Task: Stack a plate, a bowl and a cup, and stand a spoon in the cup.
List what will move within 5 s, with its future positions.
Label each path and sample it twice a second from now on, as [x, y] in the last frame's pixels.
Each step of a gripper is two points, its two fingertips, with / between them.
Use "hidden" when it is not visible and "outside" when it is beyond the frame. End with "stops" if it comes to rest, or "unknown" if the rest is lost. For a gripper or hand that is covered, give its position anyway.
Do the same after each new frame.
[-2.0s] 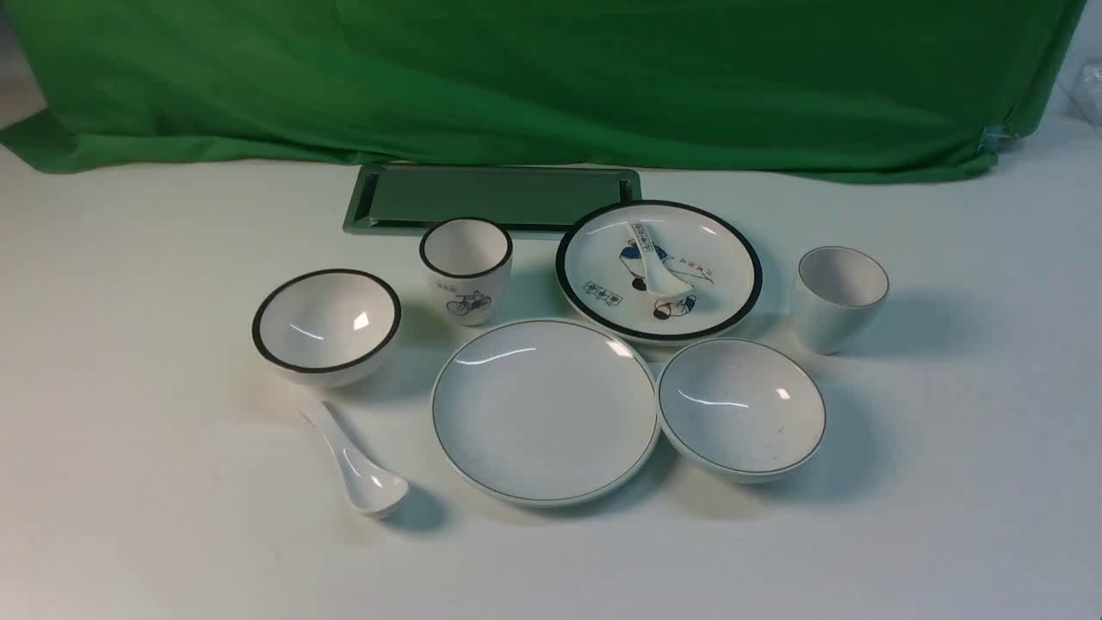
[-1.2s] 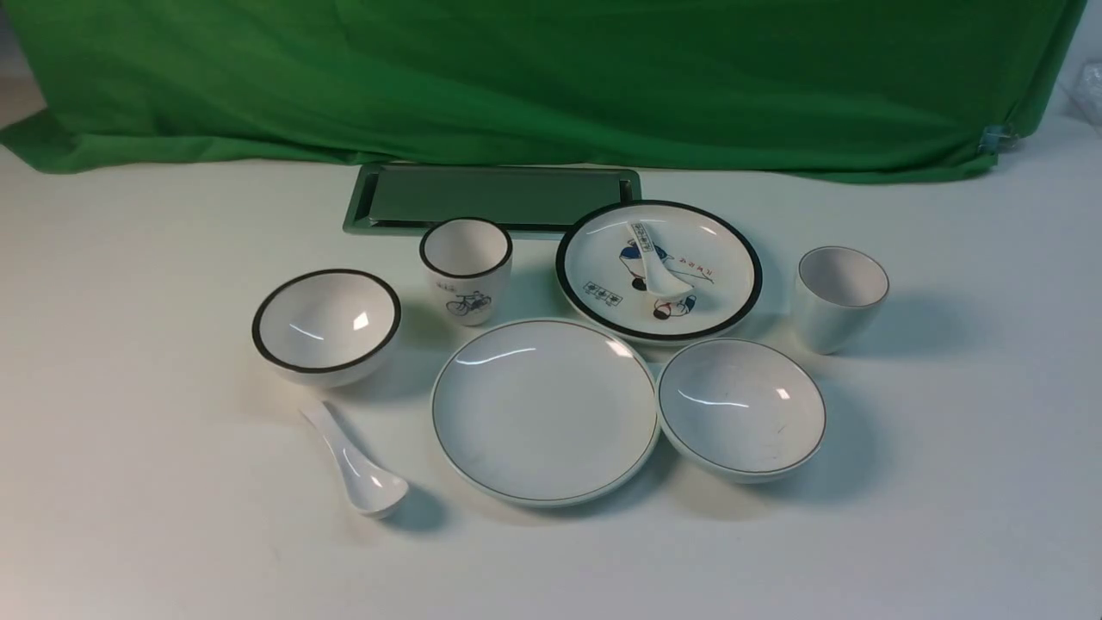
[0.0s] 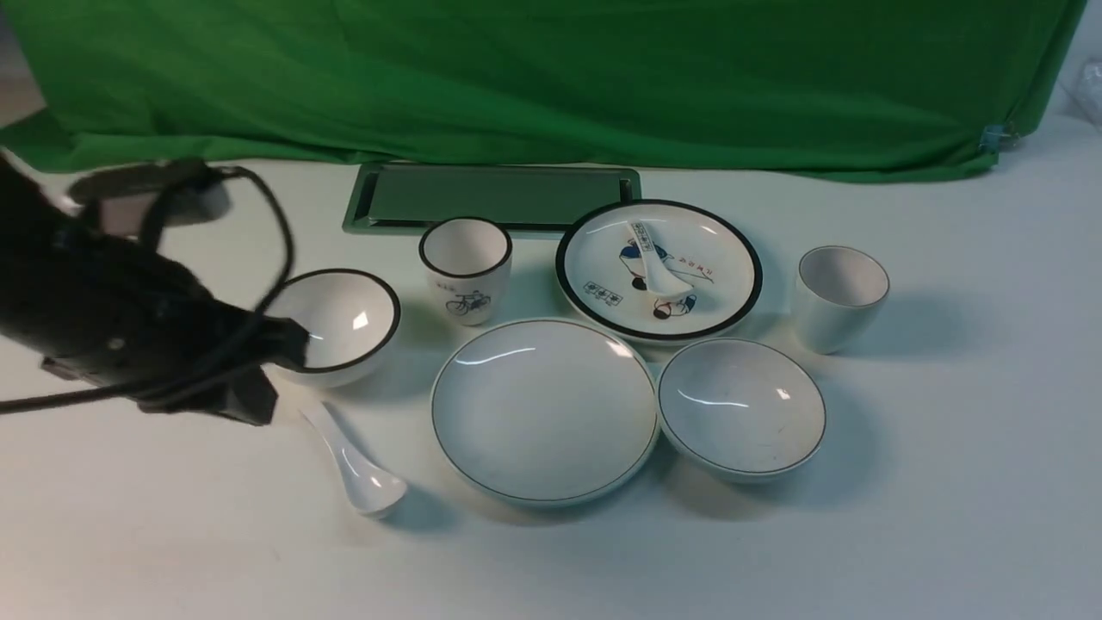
plain white thin-rimmed bowl: [742, 410] [742, 410] [683, 365] [624, 319] [583, 324] [554, 361] [530, 391] stops
plain white cup: [840, 300] [840, 300] [840, 300] [840, 300] [840, 300] [840, 300] [840, 300] [810, 277] [720, 210] [635, 264] [551, 348]
robot's left gripper: [264, 399]/[264, 399] [310, 384]/[310, 384] [289, 356]/[289, 356] [286, 354]/[286, 354] [286, 355]/[287, 355] [284, 362]/[285, 362] [284, 364]/[284, 364] [284, 363]/[285, 363] [286, 342]/[286, 342] [298, 320]/[298, 320] [294, 336]/[295, 336]
robot's right gripper: outside [866, 377]/[919, 371] [785, 428]/[832, 425] [773, 323]/[783, 322] [587, 349]/[596, 347] [575, 355]/[618, 343] [866, 212]/[923, 212] [840, 277]/[892, 277] [801, 200]/[812, 200] [557, 328]/[567, 324] [547, 351]/[579, 338]

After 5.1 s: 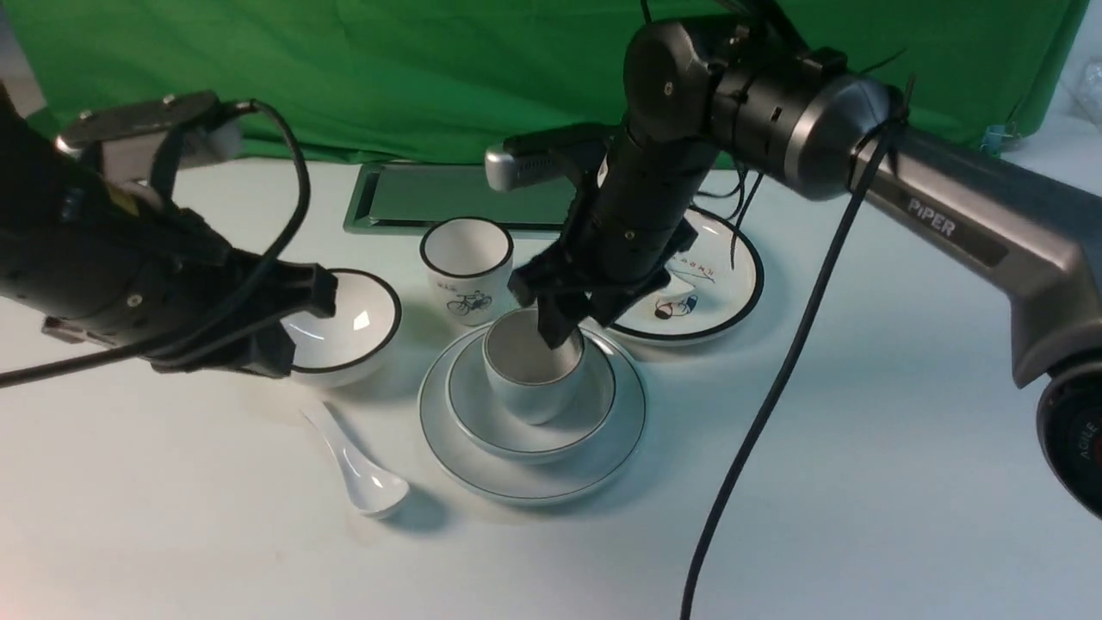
plain white soup spoon: [358, 465] [355, 467] [363, 446] [416, 333] [468, 221] [510, 191] [531, 265] [540, 300] [539, 315] stops
robot's left gripper: [285, 352]/[285, 352] [331, 450]/[361, 444] [319, 445]/[378, 422] [315, 461]/[329, 458] [391, 221]/[406, 220] [530, 143]/[535, 144] [550, 217]/[554, 219] [550, 258]/[561, 266] [452, 165]/[504, 200] outside outside
robot's right gripper: [545, 332]/[591, 314] outside outside outside outside outside outside outside outside outside outside

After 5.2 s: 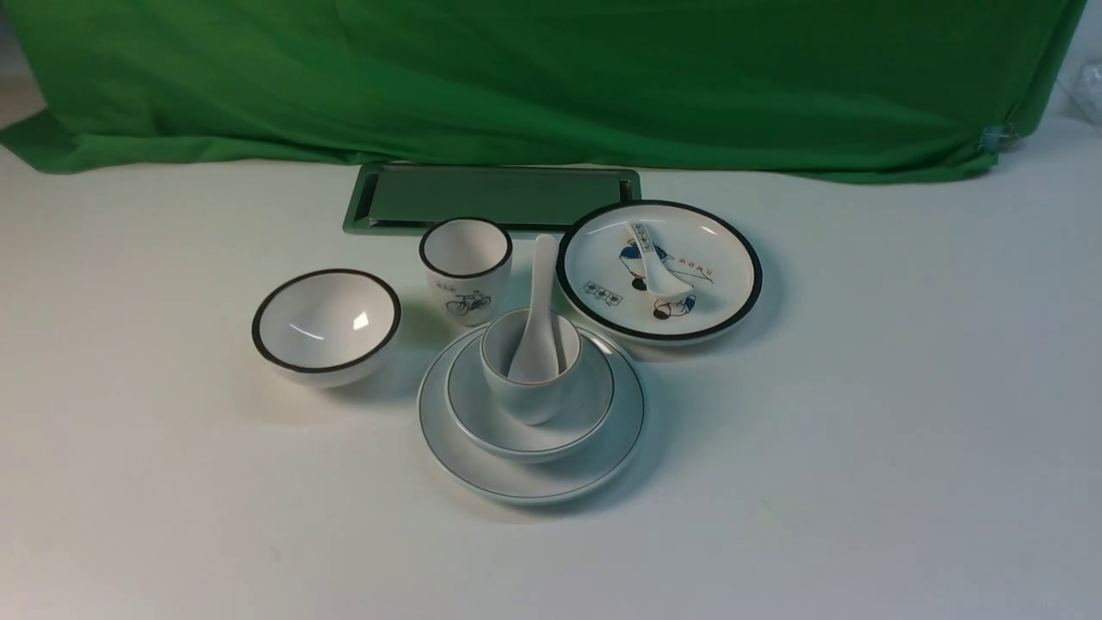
robot's left gripper: outside outside outside [5, 541]/[6, 541] stops

